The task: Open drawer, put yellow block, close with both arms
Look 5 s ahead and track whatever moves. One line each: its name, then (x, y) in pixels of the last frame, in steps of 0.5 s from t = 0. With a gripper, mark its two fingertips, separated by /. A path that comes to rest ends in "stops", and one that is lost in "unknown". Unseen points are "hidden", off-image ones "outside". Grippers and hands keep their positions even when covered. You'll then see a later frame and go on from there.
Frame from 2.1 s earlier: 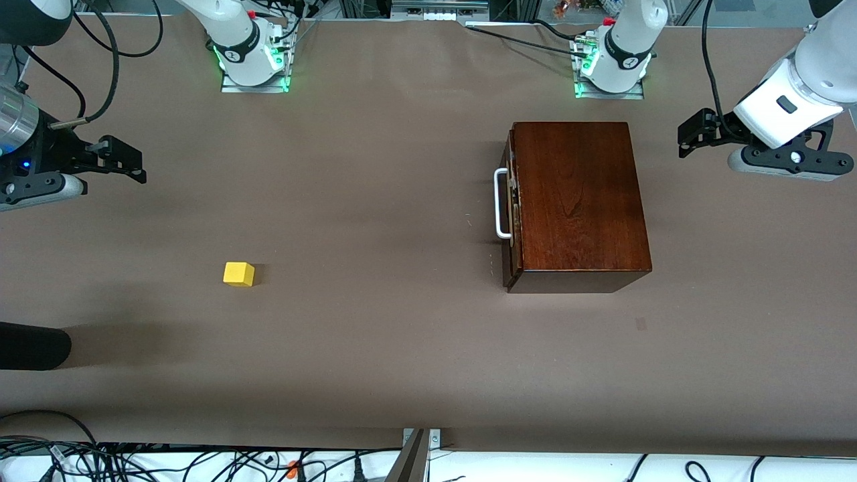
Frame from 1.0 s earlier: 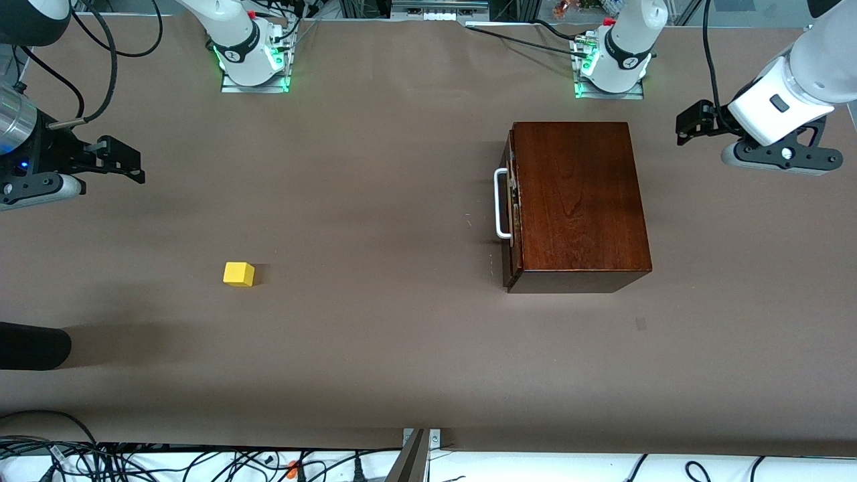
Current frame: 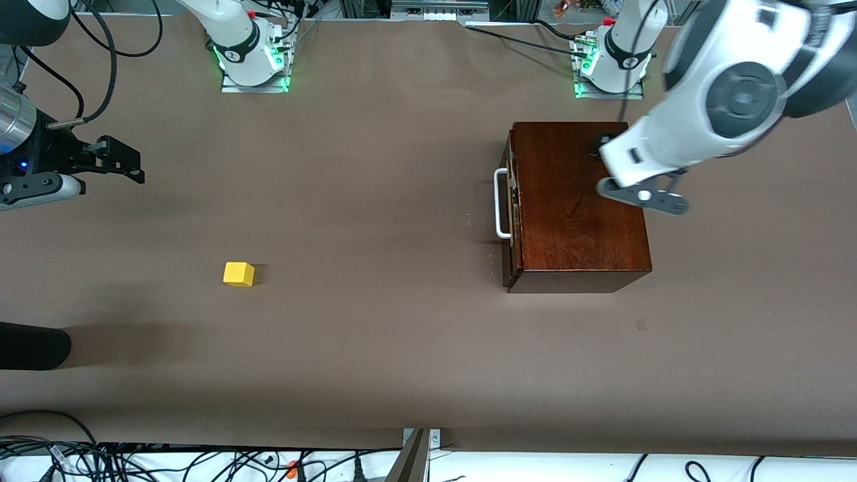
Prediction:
yellow block: (238, 274) (238, 274) (238, 274) (238, 274) (238, 274) (238, 274) (238, 274) (238, 274) (237, 277) (225, 272) (208, 262)
wooden drawer with white handle: (565, 205) (565, 205) (565, 205) (565, 205) (564, 205) (551, 205) (539, 205) (530, 205) (523, 205) stops
robot's left gripper: (599, 156)/(647, 169) (499, 159)/(543, 168) (466, 186)/(504, 192) (466, 196)/(502, 202) (463, 197)/(499, 203) (448, 198)/(484, 202) (434, 198)/(471, 202) (428, 198)/(465, 202) (419, 195)/(455, 199) (412, 182)/(450, 186) (476, 181)/(522, 185)
robot's right gripper: (86, 189)/(140, 179) (85, 190)/(139, 181) (85, 198)/(139, 188) (91, 207)/(143, 199) (110, 224)/(158, 217) (181, 268)/(221, 259) (207, 275)/(243, 268) (220, 273)/(251, 268) (228, 275)/(248, 272) (212, 280)/(234, 276) (177, 262)/(202, 257)

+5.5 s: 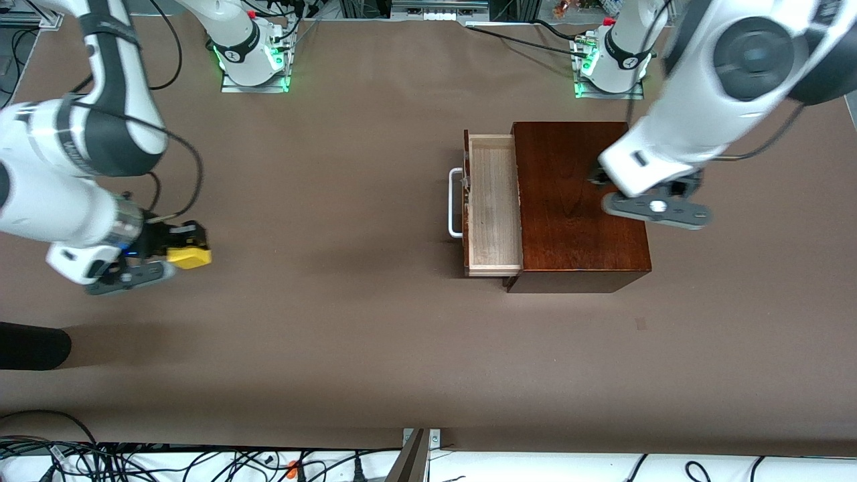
yellow block: (190, 252) hidden hidden hidden (491, 176) (493, 182) (488, 191) stops
robot's left gripper: (602, 186)/(655, 195) (663, 193)/(719, 199) (695, 191)/(753, 195) (688, 170)/(744, 175) (686, 170)/(742, 175) (684, 170)/(740, 175) (683, 170)/(739, 176) (683, 170)/(740, 175) (683, 170)/(740, 175) (683, 169)/(739, 175) (631, 146)/(680, 165)
robot's right gripper: (180, 252)/(205, 246) (309, 240)/(331, 225) (409, 227)/(425, 207) (468, 200)/(477, 181) (481, 188)/(488, 170) (486, 193)/(492, 175) (483, 202)/(487, 185) (481, 204)/(485, 187) (482, 208)/(488, 178) (427, 196)/(450, 162) (256, 232)/(307, 199)

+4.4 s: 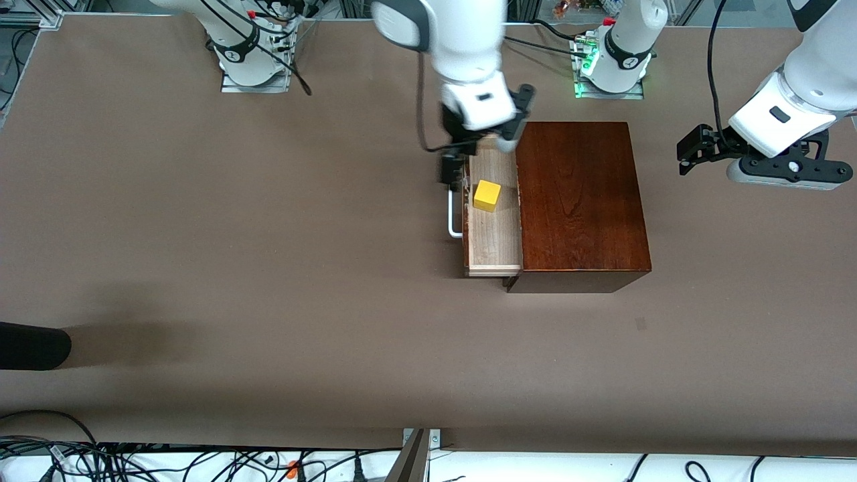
yellow block: (487, 195) (487, 195) (487, 195) (487, 195) (487, 195) (490, 195) (506, 195) hidden hidden hidden hidden
wooden drawer with white handle: (520, 205) (520, 205) (520, 205) (520, 205) (520, 205) (523, 205) (545, 205) (563, 205) stops
robot's left gripper: (683, 170)/(740, 175) (645, 148)/(696, 161) (546, 142)/(580, 173) (454, 159)/(467, 198) (430, 165)/(429, 201) (446, 176)/(442, 211) (474, 178)/(472, 214) (490, 182)/(490, 219) (492, 179)/(492, 217) (504, 159)/(512, 201) (594, 158)/(629, 197)
robot's right gripper: (454, 190)/(471, 157) (286, 233)/(333, 199) (146, 192)/(206, 165) (109, 163)/(163, 145) (122, 162)/(175, 153) (118, 161)/(170, 154) (99, 159)/(152, 153) (93, 161)/(148, 157) (93, 163)/(148, 159) (97, 166)/(152, 161) (96, 172)/(152, 166)

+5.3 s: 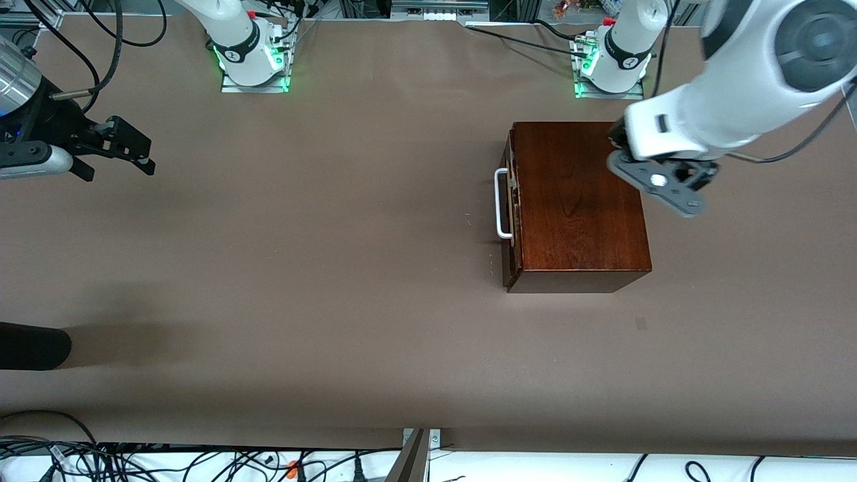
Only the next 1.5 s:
robot's left gripper: (619, 152)/(665, 182) (674, 182)/(731, 186) (680, 170)/(734, 172) (677, 171)/(731, 173)

